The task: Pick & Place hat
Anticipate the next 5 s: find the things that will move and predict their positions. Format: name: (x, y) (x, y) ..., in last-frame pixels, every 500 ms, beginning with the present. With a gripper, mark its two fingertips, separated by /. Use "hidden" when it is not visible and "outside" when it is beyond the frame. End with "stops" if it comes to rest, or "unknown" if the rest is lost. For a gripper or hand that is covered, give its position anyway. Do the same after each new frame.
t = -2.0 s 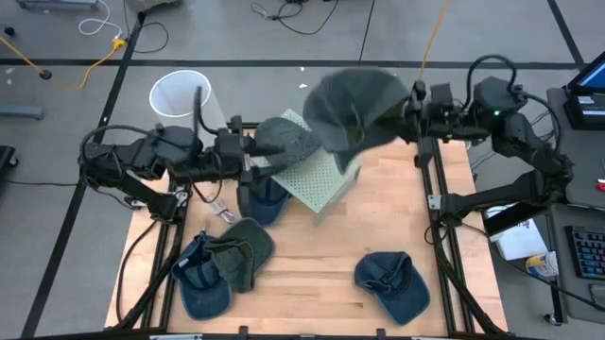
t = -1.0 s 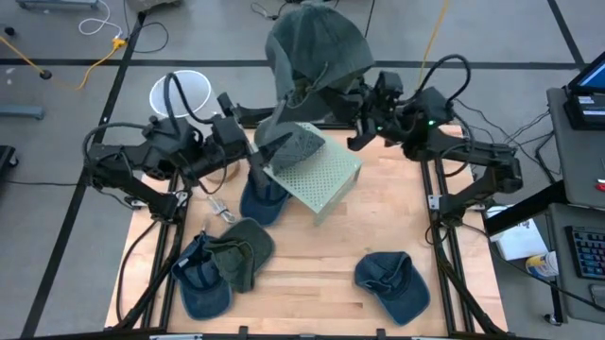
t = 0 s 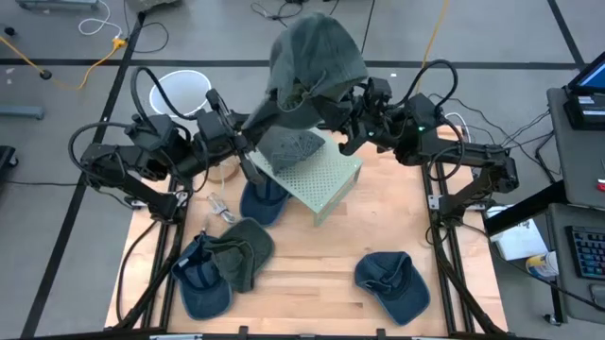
grey-green baseball cap: (310, 72) (302, 121) (298, 115) (280, 132) (272, 143) (270, 155) (274, 159) (294, 158) (313, 137) (329, 102) (298, 99)
robot's left gripper: (279, 117)/(279, 118) (272, 122)/(272, 123) (253, 115)/(254, 116) (240, 124)/(240, 125) (232, 129)/(233, 130) (230, 142)/(230, 143) (232, 145)/(233, 145) (228, 137)/(233, 146) (217, 128)/(230, 146) (217, 130)/(231, 146) (212, 126)/(224, 141)
robot's right gripper: (307, 93)/(307, 91) (301, 144)/(298, 137) (333, 171)/(332, 170) (345, 160)/(344, 161) (321, 152)/(319, 156) (316, 140)/(312, 144) (319, 139)/(316, 142) (327, 128)/(326, 128) (351, 104)/(349, 105) (336, 75)/(336, 76) (298, 65)/(298, 65)

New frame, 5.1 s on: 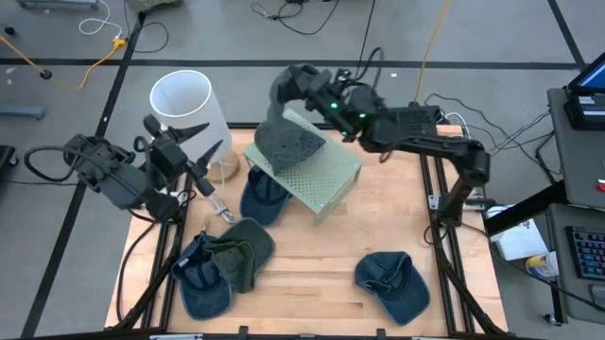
grey-green baseball cap: (289, 100) (283, 117) (279, 132) (282, 137) (284, 142) (286, 145) stops
robot's left gripper: (210, 124)/(223, 140) (205, 122)/(218, 137) (207, 124)/(219, 141) (211, 129)/(221, 144) (211, 128)/(222, 145) (211, 127)/(222, 145) (209, 126)/(224, 147) (218, 139)/(228, 157) (228, 193)/(232, 200) (218, 240)/(228, 241) (202, 254)/(222, 254)
robot's right gripper: (291, 68)/(291, 69) (267, 93)/(268, 93) (270, 110)/(271, 110) (281, 127)/(282, 127) (295, 144)/(296, 143) (300, 153)/(305, 150) (304, 156)/(316, 146) (313, 175)/(319, 163) (319, 178)/(322, 165) (320, 179)/(322, 165) (324, 196)/(323, 181)

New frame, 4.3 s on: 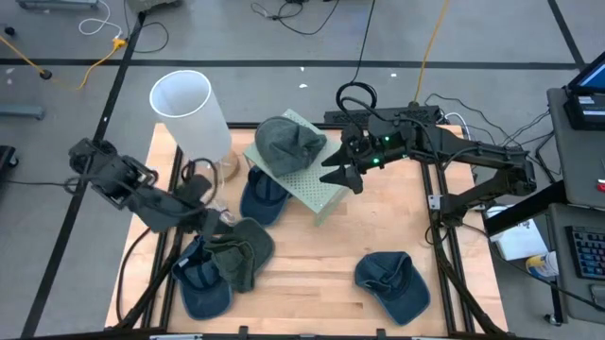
grey-green baseball cap: (240, 254) (240, 254) (240, 254) (240, 254) (240, 253) (238, 251) (236, 247) (247, 226) (264, 195) (276, 161) (279, 136)
robot's left gripper: (226, 228)/(233, 230) (206, 248)/(221, 250) (200, 261)/(222, 260) (207, 263)/(225, 262) (213, 260)/(227, 259) (225, 255)/(226, 255) (237, 246)/(237, 247) (257, 226)/(257, 226) (266, 192)/(266, 192) (269, 145)/(269, 145) (273, 125)/(273, 125)
robot's right gripper: (320, 179)/(322, 166) (323, 188)/(322, 174) (325, 212)/(323, 198) (328, 230)/(326, 215) (326, 233)/(323, 218) (328, 232)/(327, 223) (324, 219)/(323, 210) (318, 214)/(318, 209) (336, 200)/(326, 204) (341, 188)/(330, 192) (338, 177)/(336, 163)

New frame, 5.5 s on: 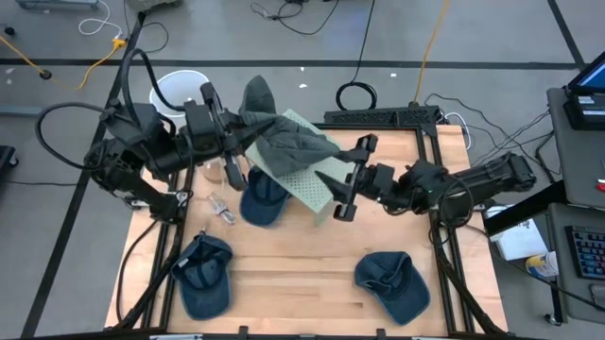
grey-green baseball cap: (282, 129) (283, 135) (294, 132) (347, 134) (371, 140) (350, 148) (321, 152) (300, 158) (299, 158) (294, 161) (289, 164)
robot's left gripper: (274, 119)/(274, 119) (275, 125)/(275, 125) (268, 118)/(271, 126) (262, 107)/(270, 129) (270, 133)/(275, 155) (276, 164)/(278, 184) (275, 173)/(269, 192) (272, 172)/(263, 189) (271, 171)/(267, 179) (264, 177)/(264, 177) (253, 177)/(253, 177)
robot's right gripper: (316, 170)/(323, 150) (306, 168)/(310, 157) (324, 159)/(325, 159) (365, 162)/(365, 162) (393, 165)/(393, 165) (362, 173)/(362, 172) (331, 178)/(331, 178) (320, 182)/(320, 182) (315, 181)/(315, 181) (311, 184)/(311, 181) (323, 203)/(319, 190)

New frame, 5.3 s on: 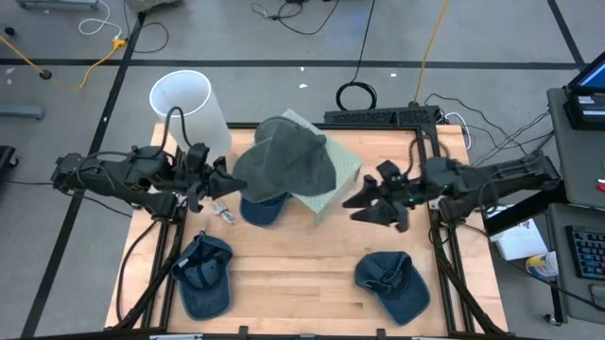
grey-green baseball cap: (285, 165) (284, 195) (298, 200) (298, 211) (300, 207) (312, 207) (341, 197) (315, 134) (285, 111) (277, 121) (281, 134)
robot's left gripper: (247, 185)/(247, 185) (243, 205)/(243, 205) (260, 212)/(260, 212) (259, 219)/(258, 219) (261, 215)/(260, 215) (262, 211)/(261, 213) (258, 193)/(259, 201) (249, 185)/(249, 194) (249, 189)/(248, 198) stops
robot's right gripper: (349, 215)/(342, 205) (361, 199)/(356, 189) (334, 207)/(332, 196) (340, 209)/(339, 197) (333, 217)/(328, 206) (340, 223)/(339, 222) (341, 176)/(341, 176) (319, 106)/(319, 106) (276, 72)/(276, 72) (267, 100)/(268, 100) (276, 116)/(277, 116)

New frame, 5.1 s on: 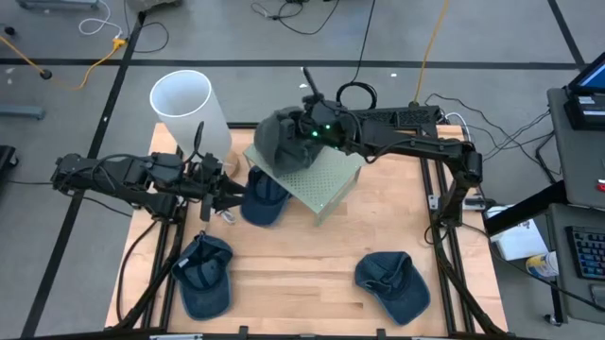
navy blue baseball cap: (267, 193) (267, 193) (267, 193) (267, 193) (267, 193) (267, 193) (267, 193) (269, 198) (271, 204) (273, 231) (284, 263)
robot's left gripper: (248, 191)/(247, 201) (248, 193)/(247, 202) (248, 193)/(247, 203) (248, 194)/(247, 203) (232, 203)/(240, 206) (228, 197)/(239, 200) (236, 201)/(246, 203) (246, 209)/(252, 210) (251, 220)/(252, 220) (241, 237)/(241, 237) (240, 262)/(240, 263)
robot's right gripper: (279, 117)/(280, 116) (296, 134)/(297, 134) (300, 146)/(305, 144) (309, 152)/(317, 149) (318, 181)/(324, 174) (320, 201)/(324, 188) (321, 205)/(323, 192) (321, 205)/(323, 192) (331, 201)/(332, 190) (346, 209)/(345, 200) (350, 217)/(348, 208)

